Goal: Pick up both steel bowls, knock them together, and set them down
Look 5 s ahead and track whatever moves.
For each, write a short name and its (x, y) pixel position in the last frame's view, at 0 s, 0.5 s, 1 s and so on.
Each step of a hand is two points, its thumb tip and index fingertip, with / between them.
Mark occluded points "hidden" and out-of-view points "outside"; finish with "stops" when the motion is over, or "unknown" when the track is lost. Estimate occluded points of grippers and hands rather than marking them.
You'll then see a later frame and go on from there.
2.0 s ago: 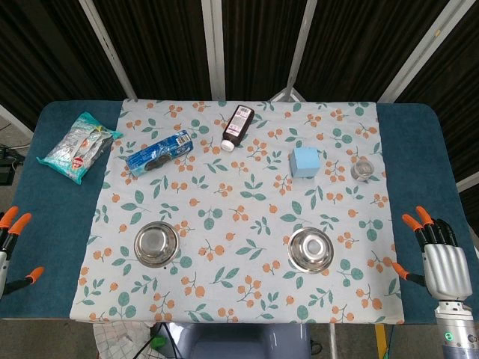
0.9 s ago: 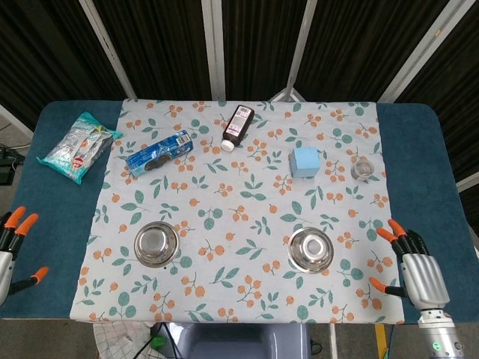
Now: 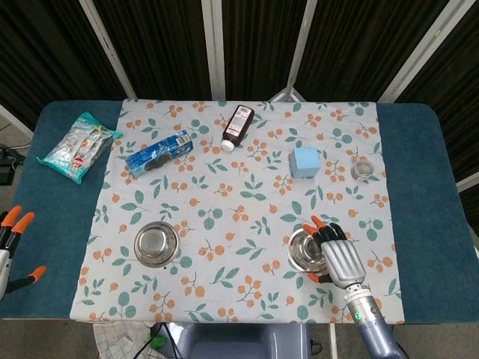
steel bowl: (311, 250) (311, 250) (311, 250) (310, 249) (308, 249) (306, 246) (314, 236) (329, 228) (335, 227) (338, 226) (341, 225)
left robot hand: (45, 267)/(33, 214) (45, 267)/(33, 213) (43, 266)/(31, 212) (43, 266)/(31, 212) (45, 266)/(33, 213) (48, 267)/(38, 214) (78, 274)/(78, 222) (121, 272)/(133, 222) (146, 269)/(163, 221) (153, 271)/(171, 224) (154, 268)/(172, 223)
right robot hand: (308, 274)/(303, 226) (307, 274)/(301, 227) (309, 268)/(305, 223) (309, 270)/(304, 225) (308, 270)/(302, 226) (305, 267)/(301, 224) (313, 259)/(309, 214) (327, 252)/(326, 205) (332, 250)/(332, 204) (334, 249)/(334, 203) (337, 248)/(337, 202)

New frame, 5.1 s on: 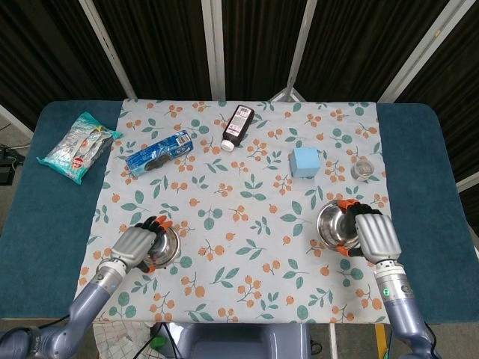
steel bowl: (158, 245) (160, 249) (162, 241) (160, 233) (161, 220) (159, 208) (176, 212) (189, 213) (196, 204) (204, 201) (219, 211)
steel bowl: (341, 225) (342, 225) (344, 225) (344, 222) (336, 212) (322, 205) (306, 209) (292, 213) (280, 218) (276, 217) (265, 212)
left robot hand: (154, 268)/(172, 223) (157, 270)/(175, 225) (159, 262)/(175, 222) (159, 256)/(172, 212) (164, 245)/(168, 196) (166, 235)/(164, 180) (184, 241)/(182, 183) (198, 244)/(193, 184) (206, 234)/(197, 174) (215, 228)/(206, 174) (228, 239)/(224, 182)
right robot hand: (338, 248)/(338, 202) (338, 248)/(338, 202) (340, 248)/(340, 203) (340, 245)/(343, 200) (331, 237)/(336, 188) (319, 231)/(321, 177) (307, 235)/(300, 179) (293, 239)/(286, 184) (281, 242)/(276, 189) (278, 242)/(273, 188) (265, 238)/(262, 183)

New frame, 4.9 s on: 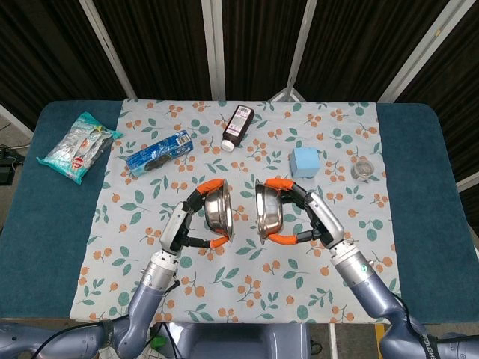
steel bowl: (219, 210) (222, 214) (226, 218) (222, 217) (224, 220) (218, 217) (216, 218) (228, 223) (222, 221) (207, 213) (191, 215)
steel bowl: (269, 211) (251, 218) (247, 219) (251, 217) (250, 219) (257, 215) (258, 216) (250, 222) (263, 214) (286, 200) (296, 212)
left robot hand: (228, 239)/(223, 182) (231, 243)/(228, 185) (236, 248)/(231, 189) (230, 248)/(225, 189) (233, 251)/(227, 193) (226, 249)/(219, 189) (225, 250)/(218, 189) (238, 254)/(232, 194) (231, 252)/(226, 192) (217, 241)/(211, 185) (197, 242)/(195, 190)
right robot hand: (269, 236)/(266, 182) (250, 243)/(248, 190) (246, 243)/(244, 190) (251, 241)/(250, 188) (249, 244)/(247, 191) (255, 240)/(254, 187) (257, 241)/(255, 187) (250, 247)/(247, 193) (262, 238)/(260, 185) (285, 226)/(285, 173) (301, 237)/(289, 187)

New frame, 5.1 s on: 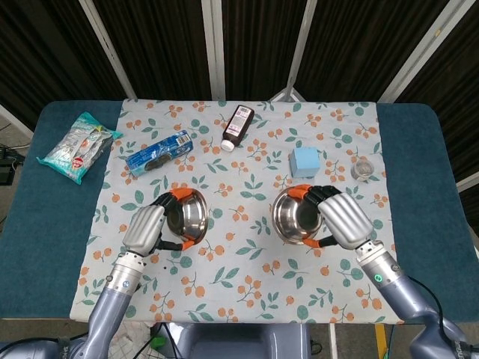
steel bowl: (187, 216) (169, 233) (164, 241) (159, 245) (161, 246) (170, 242) (177, 238) stops
steel bowl: (297, 215) (298, 246) (295, 251) (297, 249) (300, 247) (302, 244) stops
left robot hand: (193, 242)/(192, 191) (175, 256)/(175, 210) (169, 262)/(169, 218) (163, 265)/(163, 222) (164, 266)/(166, 223) (173, 263)/(176, 220) (178, 259)/(182, 212) (182, 255)/(187, 205) (169, 252)/(173, 197) (129, 258)/(128, 201) (88, 272)/(76, 217)
right robot hand: (304, 241)/(288, 191) (309, 266)/(288, 224) (305, 271)/(285, 231) (307, 268)/(287, 230) (309, 266)/(289, 228) (311, 263)/(291, 225) (312, 261)/(292, 223) (312, 259)/(291, 215) (319, 249)/(303, 198) (338, 255)/(331, 201) (365, 278)/(363, 223)

